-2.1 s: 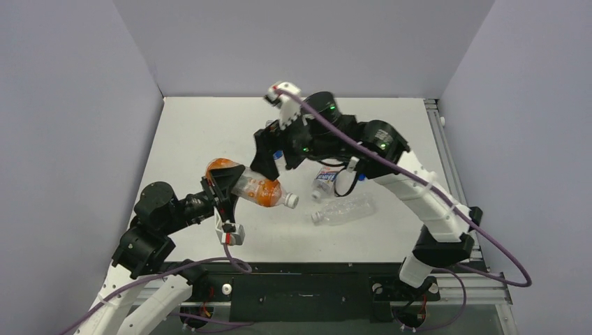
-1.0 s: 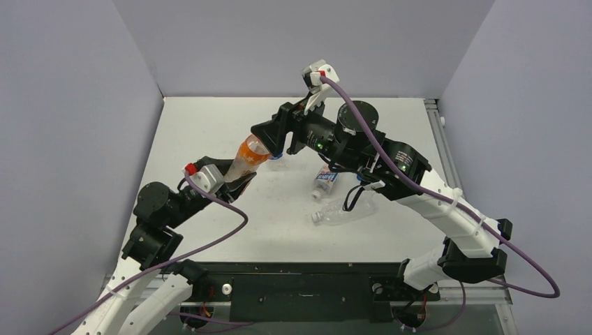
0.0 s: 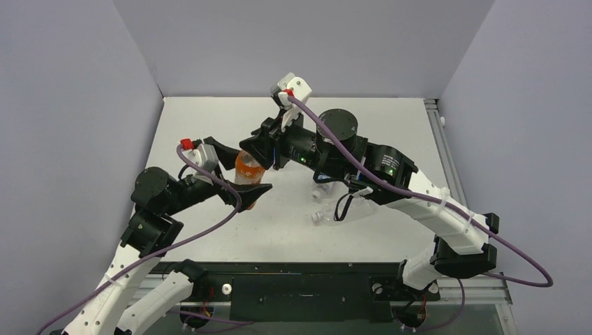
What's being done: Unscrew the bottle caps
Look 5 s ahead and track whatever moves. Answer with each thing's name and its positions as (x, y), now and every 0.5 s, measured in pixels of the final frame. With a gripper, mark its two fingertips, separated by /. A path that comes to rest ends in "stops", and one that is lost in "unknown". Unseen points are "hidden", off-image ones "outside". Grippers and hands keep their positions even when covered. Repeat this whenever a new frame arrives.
orange drink bottle: (248, 176) (249, 174) (248, 171) (248, 170) (250, 178) (250, 191) (248, 169) (245, 166) (248, 170) (254, 186) (254, 174)
white bottle cap: hidden hidden hidden hidden hidden hidden (247, 134) hidden hidden (261, 148) hidden
robot's left gripper: (260, 156)/(272, 180) (262, 154)/(270, 167) (260, 151)/(269, 164) (260, 150)/(269, 162) (265, 155)/(272, 168) (272, 175)/(272, 192) (262, 147)/(270, 160) (258, 144)/(268, 156) (262, 148)/(271, 160) (276, 174)/(277, 189) (268, 151)/(276, 165)
robot's right gripper: (241, 144)/(247, 139) (238, 134)/(261, 123) (235, 127)/(251, 121) (235, 129)/(243, 126) (232, 137)/(238, 132) (232, 165)/(232, 156) (241, 121)/(269, 106) (235, 126)/(248, 121) (238, 127)/(244, 123) (245, 160)/(247, 150) (240, 131)/(265, 117)

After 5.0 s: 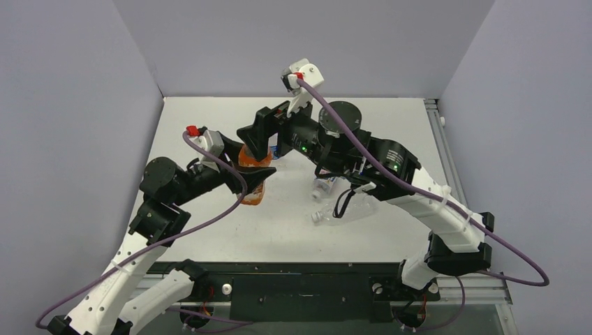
orange drink bottle: (253, 172) (252, 173) (255, 180) (258, 192) (254, 171) stops
robot's left gripper: (267, 151)/(275, 164) (265, 151)/(273, 164) (272, 161)/(278, 175) (281, 176)/(281, 192) (268, 145)/(276, 158) (267, 148)/(276, 161) stops
robot's right gripper: (239, 130)/(264, 117) (243, 131)/(251, 127) (244, 144)/(248, 139) (251, 152)/(264, 129) (243, 122)/(267, 112) (245, 135)/(253, 131) (247, 129)/(259, 122) (248, 129)/(267, 119) (247, 138)/(265, 128) (248, 139)/(261, 133) (248, 140)/(260, 133)

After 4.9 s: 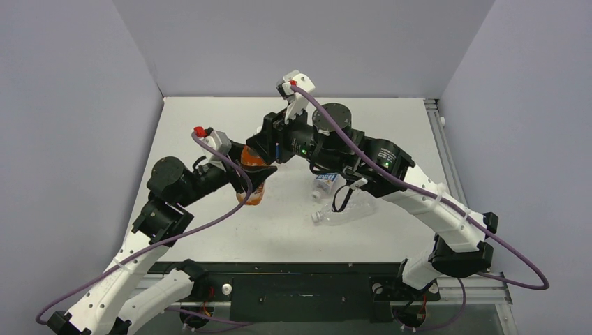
orange drink bottle: (253, 172) (254, 172) (254, 173) (255, 178) (256, 180) (257, 180) (258, 180) (258, 180) (259, 182) (267, 176) (268, 175)
white bottle cap: hidden hidden (301, 93) hidden hidden hidden (361, 160) hidden hidden hidden (361, 160)
robot's left gripper: (267, 151)/(276, 163) (268, 152)/(276, 164) (267, 155)/(276, 168) (268, 161)/(276, 173) (269, 164)/(277, 178) (270, 164)/(277, 177) (270, 164)/(278, 177) (271, 164)/(278, 177) (271, 164)/(278, 177) (248, 160)/(269, 181) (226, 167)/(251, 183)
robot's right gripper: (248, 140)/(258, 135) (253, 134)/(260, 130) (290, 100)/(296, 98) (360, 133)/(365, 135) (366, 156)/(371, 158) (359, 157)/(372, 162) (330, 125)/(350, 130) (273, 132)/(292, 121) (254, 152)/(258, 148) (259, 145)/(264, 141) (253, 152)/(258, 149)

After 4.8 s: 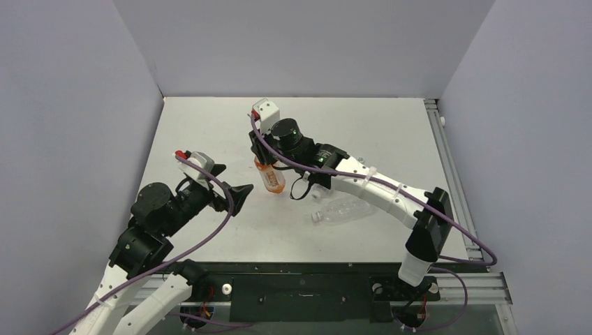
clear bottle with blue, white and orange label: (328, 176) (328, 176) (328, 176) (328, 176) (328, 176) (328, 176) (328, 176) (328, 176) (332, 167) (302, 138) (272, 153)
white bottle cap: (316, 195) (316, 195) (316, 195) hidden hidden (316, 195) (316, 195) (316, 195) hidden (315, 167) (305, 185)
robot's left gripper: (228, 165)/(253, 182) (226, 166)/(251, 182) (228, 167)/(253, 184) (229, 167)/(254, 184) (231, 167)/(255, 185) (233, 164)/(257, 182) (235, 162)/(259, 181) (237, 162)/(259, 181) (239, 162)/(261, 183) (243, 146)/(259, 182) (249, 161)/(253, 186)
robot's right gripper: (254, 149)/(259, 145) (256, 155)/(261, 153) (256, 157)/(261, 155) (254, 164)/(268, 157) (254, 158)/(276, 148) (310, 142)/(335, 144) (315, 168)/(338, 169) (315, 178)/(337, 179) (323, 173)/(339, 175) (295, 130)/(310, 127) (266, 190)/(277, 176)

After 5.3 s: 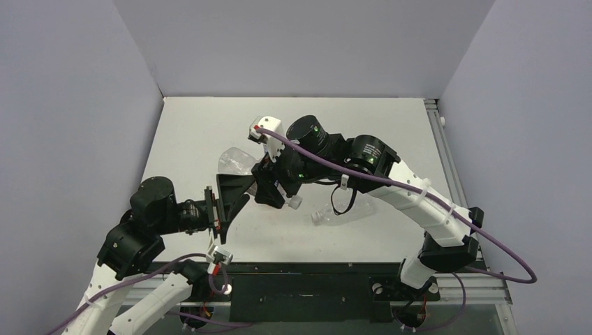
clear bottle with blue, white and orange label: (256, 176) (249, 178) (247, 171) (249, 155) (247, 149) (246, 148) (247, 148) (252, 170) (257, 161) (253, 149) (252, 148)
white bottle cap: (294, 202) (288, 203) (281, 182) (276, 147) hidden hidden hidden (260, 132) hidden hidden hidden
robot's left gripper: (257, 178)/(252, 195) (260, 173)/(256, 193) (257, 166)/(259, 177) (249, 140)/(260, 153) (251, 140)/(263, 153) (250, 140)/(262, 153) (252, 140)/(264, 153) (262, 154)/(268, 170) (267, 154)/(273, 170) (258, 142)/(269, 156) (257, 142)/(268, 156)
robot's right gripper: (257, 199)/(268, 183) (247, 209)/(258, 192) (242, 192)/(261, 169) (279, 116)/(301, 105) (254, 117)/(270, 111) (246, 116)/(261, 112) (247, 114)/(254, 112) (240, 132)/(242, 126) (250, 130)/(264, 107) (244, 113)/(268, 104) (252, 116)/(260, 114)

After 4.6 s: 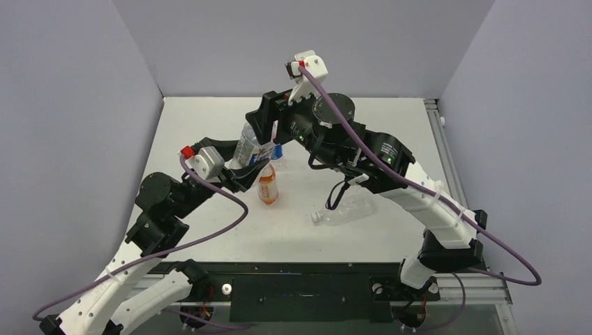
clear bottle with blue, white and orange label: (251, 147) (253, 149) (259, 172) (257, 160) (255, 150) (254, 147) (263, 166) (266, 180) (263, 156) (255, 147) (253, 143)
white bottle cap: hidden hidden hidden hidden hidden hidden (272, 127) (280, 149) hidden hidden hidden
robot's left gripper: (256, 141)/(268, 155) (257, 143)/(268, 156) (267, 159)/(273, 174) (269, 159)/(276, 175) (258, 143)/(269, 157) (256, 139)/(268, 153) (272, 156)/(278, 171) (277, 173)/(279, 191) (267, 148)/(275, 163) (257, 139)/(268, 152) (256, 137)/(267, 150)
robot's right gripper: (248, 115)/(267, 109) (251, 116)/(259, 114) (245, 136)/(247, 130) (257, 127)/(273, 107) (252, 115)/(272, 107) (255, 116)/(262, 113) (260, 132)/(264, 126) (260, 153)/(267, 126) (251, 105)/(279, 96) (254, 110)/(271, 107) (257, 110)/(263, 109)

